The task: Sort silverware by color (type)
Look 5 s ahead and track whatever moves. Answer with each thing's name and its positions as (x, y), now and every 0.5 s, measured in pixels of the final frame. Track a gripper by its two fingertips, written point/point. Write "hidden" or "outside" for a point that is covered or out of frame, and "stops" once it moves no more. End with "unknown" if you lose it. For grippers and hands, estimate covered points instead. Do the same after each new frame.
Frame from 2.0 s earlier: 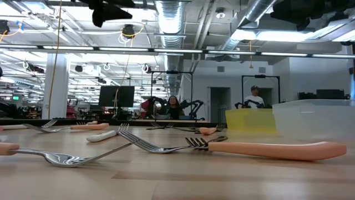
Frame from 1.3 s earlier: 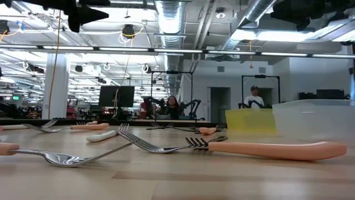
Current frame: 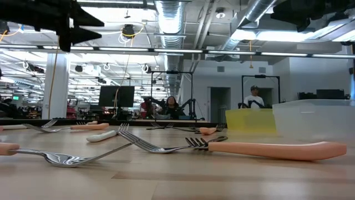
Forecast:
robot's left gripper: (102, 38)/(104, 28) (102, 42)/(105, 31) (104, 47)/(106, 36) (104, 48)/(106, 37) (104, 49)/(106, 38) (104, 50)/(106, 40) (103, 54)/(106, 43) (103, 55)/(106, 44) (102, 61)/(105, 51) (102, 57)/(106, 47) (102, 58)/(106, 48)
robot's right gripper: (273, 10)/(271, 16) (273, 10)/(271, 16) (272, 11)/(270, 17) (271, 8)/(268, 15) (264, 19)/(263, 24) (267, 16)/(266, 22) (267, 20)/(266, 25) (267, 21)/(266, 27) (267, 22)/(266, 28) (267, 27)/(266, 33) (268, 25)/(266, 31)

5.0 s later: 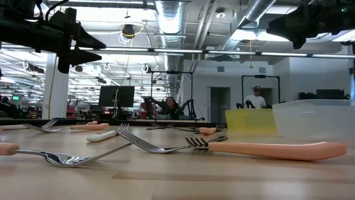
robot's left gripper: (102, 58)/(106, 48) (102, 58)/(106, 48) (101, 62)/(105, 52) (99, 67)/(104, 58) (97, 71)/(102, 63) (93, 79)/(99, 71) (88, 79)/(96, 73) (83, 84)/(92, 78) (79, 89)/(89, 85) (88, 98)/(94, 95) (89, 97)/(95, 96)
robot's right gripper: (268, 25)/(266, 31) (266, 25)/(264, 31) (281, 7)/(278, 14) (288, 7)/(283, 14) (292, 14)/(288, 20) (291, 17)/(288, 23) (291, 19)/(287, 25) stops

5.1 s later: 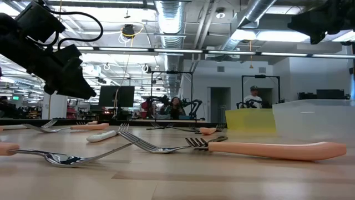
robot's left gripper: (89, 98)/(95, 95) (89, 98)/(94, 96) (89, 98)/(95, 96) (89, 98)/(95, 96) (86, 100)/(93, 98) (84, 100)/(92, 99) (85, 109)/(93, 110) (91, 105)/(98, 106) (88, 111)/(96, 113) (83, 124)/(91, 128) (84, 133)/(87, 135)

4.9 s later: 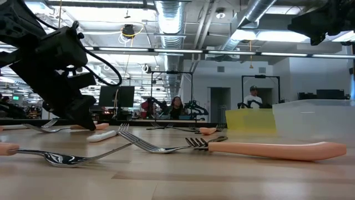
fork with peach handle: (69, 128) (70, 127) (88, 117) (109, 104) (123, 82) (128, 49) (129, 25) (126, 15) (131, 17) (137, 18) (153, 24)
robot's left gripper: (83, 132)/(87, 134) (87, 132)/(88, 133) (110, 115)/(111, 115) (127, 102)/(128, 102) (140, 78)/(141, 77) (147, 37)/(148, 35) (149, 10)/(149, 8) outside outside outside (171, 13)/(171, 10)
robot's right gripper: (291, 22)/(288, 28) (291, 22)/(288, 28) (291, 22)/(288, 28) (291, 22)/(288, 28) (291, 23)/(288, 28) (291, 23)/(288, 28) (291, 23)/(288, 28) (291, 22)/(287, 28) (279, 28)/(277, 35) (258, 26)/(257, 35) (229, 28)/(231, 38)

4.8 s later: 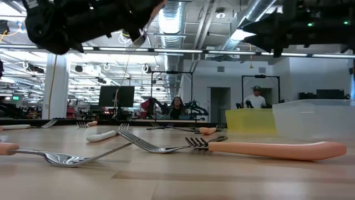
fork with peach handle: (150, 22) (158, 29) (161, 31) (161, 32) (161, 32) (162, 33) (164, 37) (166, 42) (168, 48) (176, 59) (198, 69)
robot's left gripper: (166, 6)/(165, 4) (174, 14)/(174, 11) (175, 16)/(175, 13) (175, 18)/(175, 15) (175, 18)/(175, 16) (175, 18)/(175, 15) (176, 29)/(176, 18) (176, 34)/(177, 20) (177, 45)/(179, 29) (167, 51)/(171, 37) (157, 50)/(163, 38)
robot's right gripper: (241, 29)/(242, 39) (201, 22)/(203, 33) (179, 8)/(180, 23) outside/(175, 14) (175, 3)/(175, 13) (175, 9)/(175, 13) (175, 12)/(175, 16) (175, 18)/(176, 22) (176, 26)/(177, 30) (179, 42)/(181, 45) (200, 59)/(203, 59)

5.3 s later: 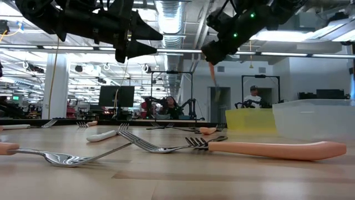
fork with peach handle: (212, 71) (239, 82) (266, 92) (269, 89) (271, 99) hidden hidden hidden hidden hidden hidden
robot's left gripper: (157, 51)/(162, 39) (156, 52)/(162, 40) (155, 55)/(162, 44) (154, 57)/(161, 48) (154, 57)/(161, 48) (154, 57)/(161, 48) (154, 57)/(161, 48) (155, 57)/(161, 47) (157, 56)/(162, 44) (158, 55)/(161, 40) (157, 60)/(159, 44)
robot's right gripper: (208, 58)/(211, 56) (239, 63)/(241, 59) (254, 84)/(255, 81) (256, 82)/(257, 78) (257, 92)/(259, 88) (258, 103)/(259, 100) (254, 109)/(257, 105) (252, 111)/(256, 105) (239, 86)/(244, 84) (217, 71)/(217, 73) (224, 79)/(216, 80)

